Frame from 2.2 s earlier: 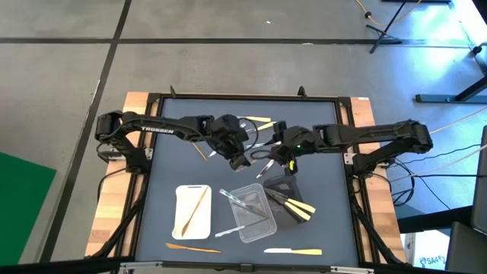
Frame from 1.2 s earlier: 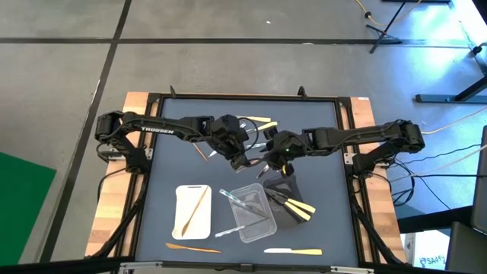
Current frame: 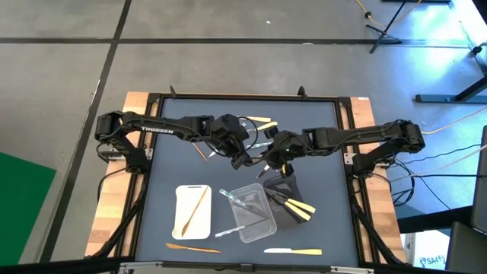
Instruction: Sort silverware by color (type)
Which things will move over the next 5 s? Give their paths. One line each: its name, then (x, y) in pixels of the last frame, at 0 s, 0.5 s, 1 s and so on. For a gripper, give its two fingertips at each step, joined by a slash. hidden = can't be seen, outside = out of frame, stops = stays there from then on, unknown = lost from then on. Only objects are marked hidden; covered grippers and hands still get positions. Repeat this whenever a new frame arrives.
copper knife: (247, 158) (244, 150) (241, 141) (230, 126) (232, 127) stops
robot's left gripper: (251, 158)/(252, 161) (241, 138)/(242, 142) (214, 122)/(215, 127) (222, 120)/(222, 128) (230, 123)/(230, 131) (238, 123)/(237, 132) (238, 124)/(237, 132) stops
robot's right gripper: (262, 155)/(262, 155) (264, 155)/(264, 155) (248, 143)/(248, 143) (239, 131)/(239, 131) (238, 132)/(238, 132) (238, 132)/(238, 132) (238, 132)/(238, 132) (238, 132)/(238, 132) (238, 132)/(238, 132) (237, 135)/(238, 128) (237, 136)/(239, 126)

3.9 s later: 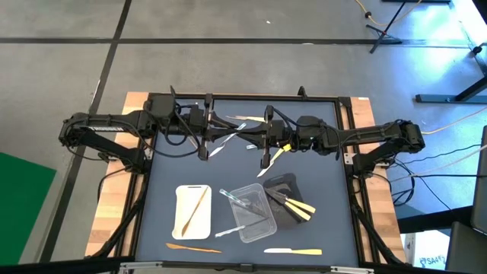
copper knife: (232, 129) (233, 129) (233, 130) (234, 130) (227, 145) (202, 185) (196, 206) stops
robot's left gripper: (238, 128)/(237, 129) (238, 128)/(237, 129) (238, 128)/(237, 129) (238, 127)/(238, 129) (230, 141)/(230, 142) (209, 178)/(210, 179) (206, 201)/(206, 202) (204, 207)/(204, 208) (201, 203)/(202, 204) stops
robot's right gripper: (238, 132)/(238, 132) (237, 134)/(238, 129) (237, 136)/(239, 126) (238, 136)/(240, 126) (249, 138)/(250, 128) (257, 145)/(258, 136) stops

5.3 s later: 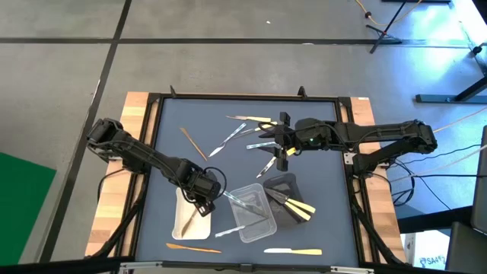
robot's left gripper: (201, 199)/(204, 204) (201, 200)/(204, 205) (201, 202)/(204, 207) (205, 192)/(207, 197) (214, 169)/(216, 174) (216, 149)/(219, 155) stops
robot's right gripper: (258, 147)/(259, 137) (258, 147)/(259, 137) (261, 147)/(262, 138) (265, 144)/(267, 136) (279, 139)/(284, 133) (278, 142)/(284, 139) (278, 148)/(286, 145) (278, 151)/(285, 150) (277, 153)/(284, 153) stops

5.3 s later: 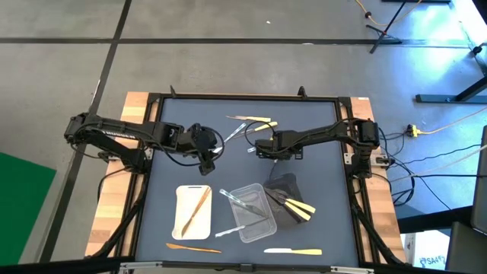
yellow-handled knife: (276, 158) (279, 155) (279, 154) (277, 153) (265, 139) (251, 128) (235, 128) (233, 133) stops
robot's left gripper: (216, 148)/(218, 154) (216, 148)/(218, 154) (216, 148)/(218, 154) (216, 148)/(218, 154) (214, 143)/(216, 149) (222, 140)/(224, 146) (224, 135)/(226, 142) (230, 132)/(232, 138) (234, 129)/(235, 136) (239, 131)/(240, 138) (240, 132)/(240, 135)
robot's right gripper: (277, 154)/(280, 154) (278, 152)/(279, 152) (276, 150)/(276, 150) (275, 149)/(276, 149) (271, 133)/(272, 133) (246, 119)/(247, 118) (231, 123)/(231, 122) (230, 129)/(230, 128) stops

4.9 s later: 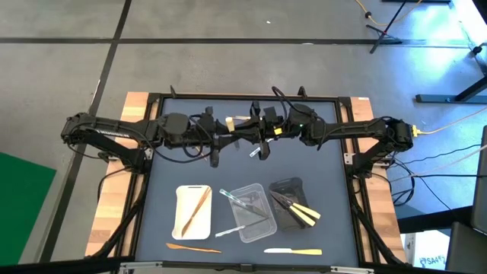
yellow-handled knife: (233, 134) (233, 134) (233, 134) (238, 137) (250, 146) (262, 155) (269, 164) (270, 168) (269, 166) (268, 162) (266, 158)
robot's left gripper: (240, 131)/(240, 136) (240, 133)/(240, 134) (240, 133)/(240, 134) (239, 134)/(240, 135) (242, 136)/(242, 137) (267, 151)/(267, 152) (277, 171)/(277, 172) (277, 175)/(277, 177) (275, 158)/(275, 159) (272, 152)/(272, 153) (271, 154)/(271, 155)
robot's right gripper: (231, 130)/(231, 129) (231, 130)/(231, 129) (231, 131)/(231, 128) (233, 139)/(231, 131) (254, 131)/(254, 124) (280, 120)/(282, 113) (283, 126)/(285, 120) (283, 139)/(284, 136) (283, 143)/(286, 143) (276, 157)/(279, 156) (267, 167)/(270, 167)

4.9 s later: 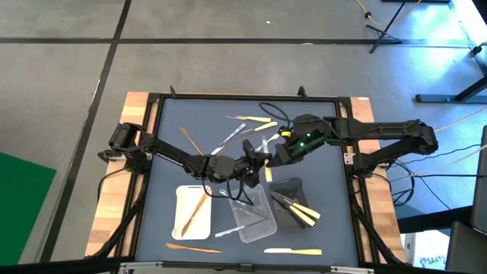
yellow-handled knife: (266, 158) (265, 155) (263, 153) (263, 152) (263, 153) (255, 159) (253, 160) (259, 159) (280, 152) (295, 171) (302, 192)
robot's left gripper: (272, 155)/(272, 156) (268, 152)/(268, 153) (268, 150)/(268, 150) (267, 149)/(267, 149) (267, 149)/(267, 150) (269, 150)/(270, 153) (269, 150)/(270, 154) (267, 152)/(268, 156) (263, 150)/(265, 155) stops
robot's right gripper: (267, 167)/(270, 167) (267, 167)/(271, 168) (262, 166)/(265, 167) (260, 168)/(262, 169) (261, 169)/(262, 169) (261, 169)/(262, 169) (262, 169)/(262, 169) (266, 170)/(266, 170) (288, 161)/(289, 161) (301, 180)/(302, 180) (314, 205)/(314, 205)

